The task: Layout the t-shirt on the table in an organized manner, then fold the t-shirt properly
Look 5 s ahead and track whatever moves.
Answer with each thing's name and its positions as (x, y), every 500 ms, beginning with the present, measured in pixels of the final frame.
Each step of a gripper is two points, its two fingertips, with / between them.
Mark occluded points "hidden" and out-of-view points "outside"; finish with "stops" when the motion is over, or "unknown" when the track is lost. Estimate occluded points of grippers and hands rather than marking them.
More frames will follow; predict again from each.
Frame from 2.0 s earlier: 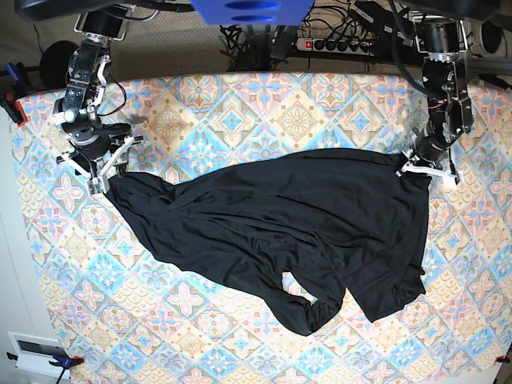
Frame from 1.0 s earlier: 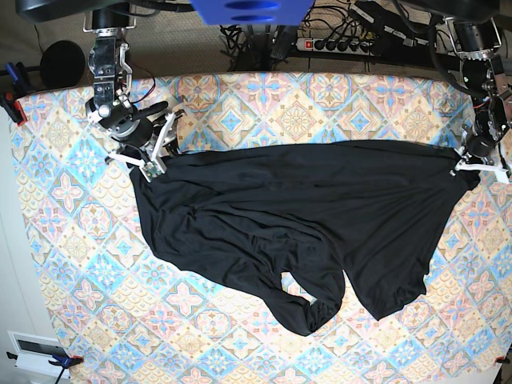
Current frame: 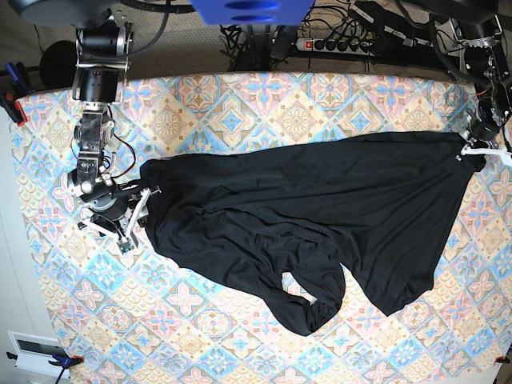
black t-shirt: (309, 214) (309, 214) (309, 214) (309, 214) (309, 214) (308, 214) (283, 204) (272, 198) (277, 198) (277, 198) (284, 201)
robot's left gripper: (468, 153)/(467, 154) (468, 153)/(467, 154) (463, 150)/(462, 151) (463, 150)/(462, 152) (458, 149)/(457, 150) (458, 148)/(457, 150) (450, 149)/(448, 150) stops
robot's right gripper: (140, 218)/(125, 224) (148, 213)/(133, 218) (148, 208)/(134, 213) (160, 217)/(145, 221) (177, 212)/(163, 219) (161, 202)/(161, 202) (101, 181)/(101, 181) (86, 178)/(83, 178) (124, 146)/(114, 151) (130, 150)/(120, 155) (133, 189)/(124, 193)

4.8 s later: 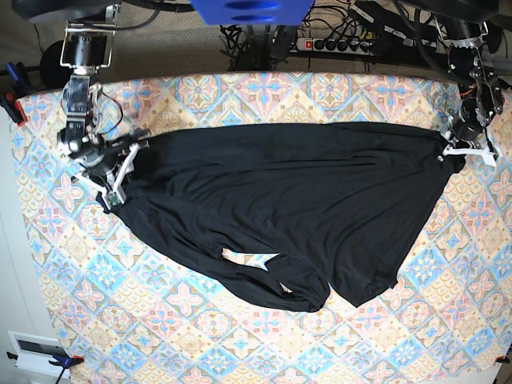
black t-shirt: (278, 199) (293, 203) (291, 204) (290, 205) (290, 205) (288, 205) (284, 201) (279, 196) (280, 197) (279, 205) (278, 209)
robot's left gripper: (448, 153)/(447, 154) (448, 150)/(447, 151) (440, 162)/(438, 163) (440, 163)/(439, 164) (439, 162)/(438, 163) (440, 161)/(438, 162) (442, 159)/(440, 160) (464, 158)/(463, 160) (480, 173)/(479, 175) (470, 194)/(469, 195) (442, 193)/(441, 195)
robot's right gripper: (129, 170)/(119, 174) (138, 210)/(128, 214) (118, 199)/(107, 203) (147, 159)/(138, 166) (156, 149)/(146, 166) (164, 172)/(158, 182) (156, 139)/(156, 140) (165, 108)/(164, 109) (141, 116)/(141, 117) (136, 142)/(135, 144) (132, 142)/(131, 143)

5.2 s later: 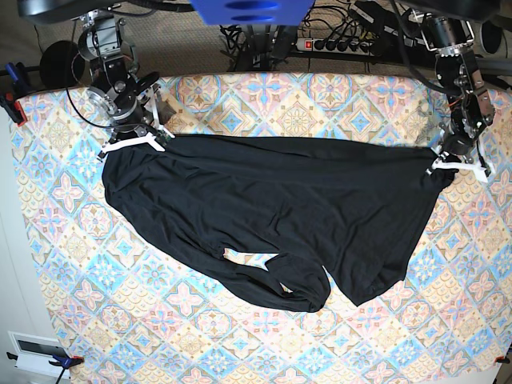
robot's left gripper: (442, 168)/(439, 170) (443, 166)/(438, 170) (449, 187)/(432, 200) (419, 222)/(404, 237) (413, 226)/(396, 239) (407, 226)/(406, 227) (432, 217)/(431, 218) (457, 213)/(456, 214) (471, 202)/(470, 203) (474, 201)/(471, 206) (458, 225)/(450, 234)
robot's right gripper: (135, 141)/(134, 142) (135, 141)/(134, 142) (135, 141)/(134, 142) (135, 141)/(134, 142) (140, 140)/(139, 141) (140, 140)/(139, 141) (141, 140)/(140, 141) (141, 140)/(140, 141) (141, 140)/(140, 141) (149, 138)/(148, 139) (149, 138)/(148, 139)

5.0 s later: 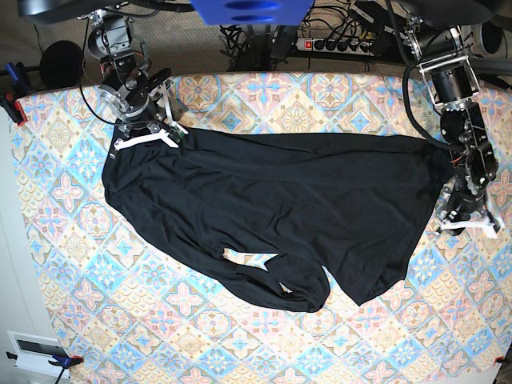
black t-shirt: (278, 206) (278, 206) (278, 206) (278, 206) (279, 206) (288, 204) (297, 202) stops
robot's left gripper: (457, 226)/(447, 236) (424, 237)/(409, 247) (416, 232)/(402, 243) (399, 232)/(384, 241) (402, 231)/(402, 231) (456, 215)/(456, 216) (460, 204)/(457, 209) (478, 222)/(466, 237) (431, 227)/(417, 240) (403, 202)/(387, 213) (401, 195)/(386, 207)
robot's right gripper: (149, 138)/(148, 139) (148, 138)/(147, 139) (148, 138)/(148, 139) (148, 138)/(148, 139) (149, 138)/(148, 139) (149, 138)/(148, 139) (149, 138)/(148, 139) (150, 138)/(149, 139) (154, 136)/(153, 137) (154, 135)/(151, 139) (161, 138)/(153, 147)

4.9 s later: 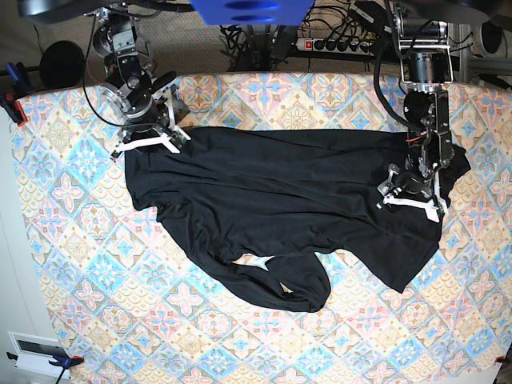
robot's left gripper: (401, 198)/(386, 210) (398, 186)/(382, 197) (396, 183)/(381, 193) (420, 221)/(406, 234) (429, 230)/(418, 245) (431, 226)/(421, 241) (432, 225)/(419, 239) (427, 229)/(413, 241) (453, 223)/(441, 238) (444, 194)/(427, 203) (448, 138)/(433, 149)
robot's right gripper: (156, 139)/(148, 148) (157, 166)/(148, 174) (144, 196)/(134, 204) (124, 198)/(114, 205) (125, 202)/(115, 209) (124, 211)/(114, 218) (124, 211)/(115, 218) (132, 210)/(123, 217) (143, 206)/(134, 214) (159, 171)/(151, 179) (173, 152)/(165, 161)

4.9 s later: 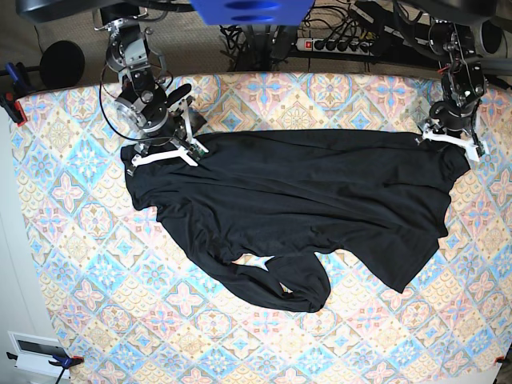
black t-shirt: (298, 202) (298, 202) (298, 202) (297, 199) (295, 193) (294, 187) stops
robot's left gripper: (449, 143)/(433, 153) (444, 149)/(432, 163) (442, 165)/(441, 165) (461, 165)/(461, 165) (481, 166)/(480, 166) (487, 167)/(486, 168) (468, 180)/(464, 184) (487, 222)/(472, 241) (447, 256)/(428, 271) (417, 269)/(393, 274) (407, 247)/(398, 249)
robot's right gripper: (171, 152)/(163, 161) (174, 146)/(167, 155) (175, 135)/(163, 148) (175, 146)/(167, 155) (171, 110)/(171, 111) (179, 89)/(179, 90) (168, 87)/(164, 95) (165, 88)/(161, 96) (165, 93)/(160, 101) (155, 100)/(149, 107) (146, 109)/(139, 116)

